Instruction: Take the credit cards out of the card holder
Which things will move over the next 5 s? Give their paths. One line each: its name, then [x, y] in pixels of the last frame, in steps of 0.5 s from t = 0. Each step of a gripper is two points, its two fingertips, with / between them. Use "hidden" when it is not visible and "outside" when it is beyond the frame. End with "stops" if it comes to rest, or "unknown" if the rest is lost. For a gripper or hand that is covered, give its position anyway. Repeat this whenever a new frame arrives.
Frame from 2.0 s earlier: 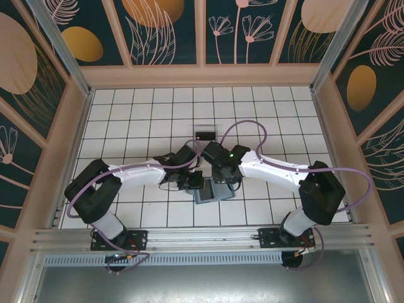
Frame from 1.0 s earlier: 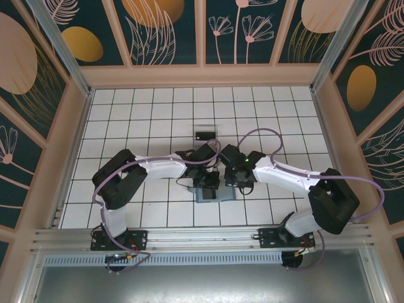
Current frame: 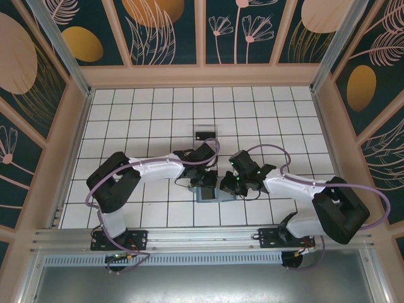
blue card holder: [217, 190] [217, 190] [217, 190] [217, 190] [217, 190] [216, 190] [216, 190] [216, 190] [210, 189] [206, 186] [203, 186]
black credit card: [208, 189] [208, 189] [208, 189] [208, 189] [209, 189] [209, 189] [210, 189] [213, 188] [217, 187] [216, 181] [215, 170]
pale pink credit card: hidden hidden hidden hidden hidden hidden [206, 190] [206, 190] [200, 189] [196, 187] [194, 186]
robot's left gripper: [214, 185]/[215, 185] [206, 184]/[207, 185] [203, 187]/[204, 187] [202, 188]/[203, 188] [203, 187]/[204, 187] [203, 187]/[204, 187] [203, 187]/[204, 187] [203, 187]/[203, 187] [195, 185]/[196, 185] [190, 184]/[191, 184] [188, 185]/[190, 185]
robot's right gripper: [220, 187]/[222, 188] [217, 188]/[219, 188] [213, 184]/[215, 185] [212, 185]/[215, 186] [211, 186]/[214, 187] [214, 187]/[214, 187] [215, 186]/[215, 186] [219, 185]/[219, 185] [221, 183]/[221, 183] [220, 179]/[220, 179] [219, 167]/[219, 167]

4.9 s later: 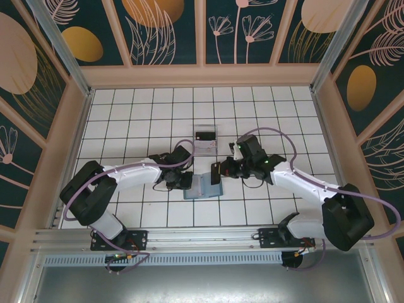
black credit card: [215, 173] [216, 160] [219, 153] [214, 146] [209, 139] [206, 136] stops
robot's left gripper: [188, 184]/[189, 184] [189, 181]/[192, 181] [187, 181]/[189, 181] [183, 184]/[185, 184] [181, 185]/[184, 185] [181, 185]/[184, 184] [180, 185]/[183, 185] [180, 185]/[183, 185] [179, 185]/[182, 184] [181, 179]/[185, 178] [179, 176]/[183, 175]
robot's right gripper: [219, 169]/[219, 169] [219, 156]/[219, 156] [220, 150]/[220, 150] [215, 138]/[215, 137] [206, 127]/[206, 127] [205, 134]/[205, 134] [205, 137]/[204, 134] [204, 135]/[204, 129] [200, 132]/[202, 127] [200, 134]/[202, 132] [198, 154]/[202, 153]

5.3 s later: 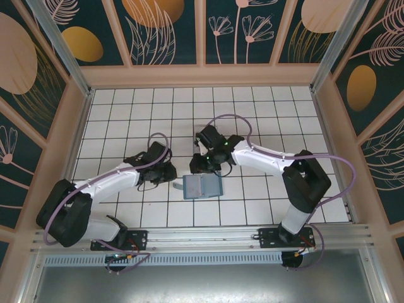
robot's left gripper: [170, 174]/[174, 173] [161, 170]/[165, 168] [162, 170]/[165, 169] [162, 170]/[166, 169] [162, 170]/[166, 169] [162, 170]/[166, 169] [162, 170]/[166, 169] [162, 168]/[166, 167] [163, 169]/[167, 168] [164, 166]/[168, 165] [168, 165]/[172, 164]
robot's right gripper: [192, 170]/[196, 169] [182, 184]/[188, 184] [180, 185]/[187, 185] [181, 185]/[188, 184] [185, 185]/[193, 184] [189, 184]/[199, 181] [194, 186]/[207, 180] [200, 184]/[214, 179] [209, 189]/[222, 183] [211, 186]/[225, 180] [218, 186]/[232, 180]

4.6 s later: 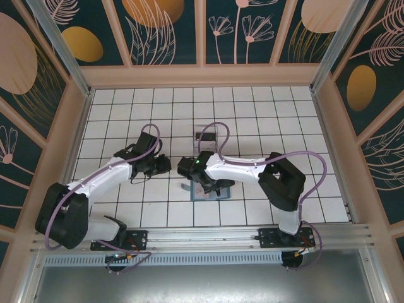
robot's left gripper: [165, 166]/[169, 165] [171, 165]/[174, 165] [180, 168]/[183, 168] [187, 172]/[188, 172] [195, 184]/[195, 184] stops
robot's right gripper: [213, 186]/[227, 181] [217, 185]/[231, 180] [204, 175]/[215, 174] [201, 180]/[205, 180] [201, 182]/[205, 183] [201, 184]/[206, 184] [201, 183]/[208, 184] [204, 183]/[211, 184] [208, 183]/[215, 184] [206, 184]/[212, 185] [202, 184]/[209, 185]

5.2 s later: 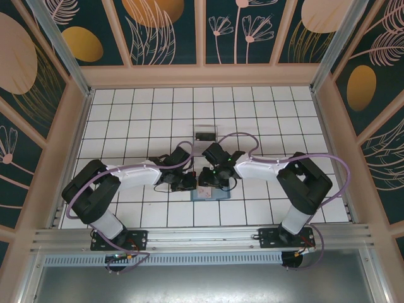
blue card holder: [210, 188] [210, 188] [210, 188] [210, 188] [210, 187] [210, 187] [204, 186] [198, 186] [193, 185] stops
pale pink credit card: [205, 187] [204, 187] [204, 187] [205, 187] [206, 187] [207, 186] [211, 178] [215, 169] [211, 157] [206, 148] [206, 144]
robot's left gripper: [195, 186]/[195, 186] [195, 186]/[195, 186] [195, 186]/[195, 186] [195, 186]/[195, 186] [194, 186]/[195, 186] [194, 186]/[195, 186] [193, 186]/[193, 186] [182, 183]/[183, 183] [175, 180]/[180, 181] [167, 174]/[174, 173] [162, 174]/[169, 173]
robot's right gripper: [200, 183]/[207, 184] [200, 181]/[206, 182] [205, 186]/[211, 186] [206, 186]/[209, 186] [209, 186]/[209, 186] [212, 183]/[212, 183] [215, 178]/[216, 178] [218, 166]/[218, 166] [213, 154]/[213, 153] [209, 147]/[209, 147] [207, 138]/[207, 138]

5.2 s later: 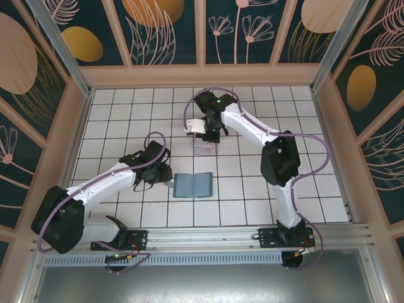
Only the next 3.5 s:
robot's left gripper: [161, 175]/[168, 173] [160, 175]/[167, 173] [160, 175]/[167, 173] [154, 172]/[168, 170] [132, 154]/[155, 152] [108, 146]/[130, 140] [102, 141]/[123, 133] [104, 140]/[126, 134]
robot's right gripper: [206, 137]/[206, 137] [206, 144]/[206, 144] [205, 145]/[205, 140] [205, 141]/[206, 122] [224, 132]/[236, 113] [263, 140]/[284, 136] [273, 134]/[295, 136] [274, 136]/[295, 138]

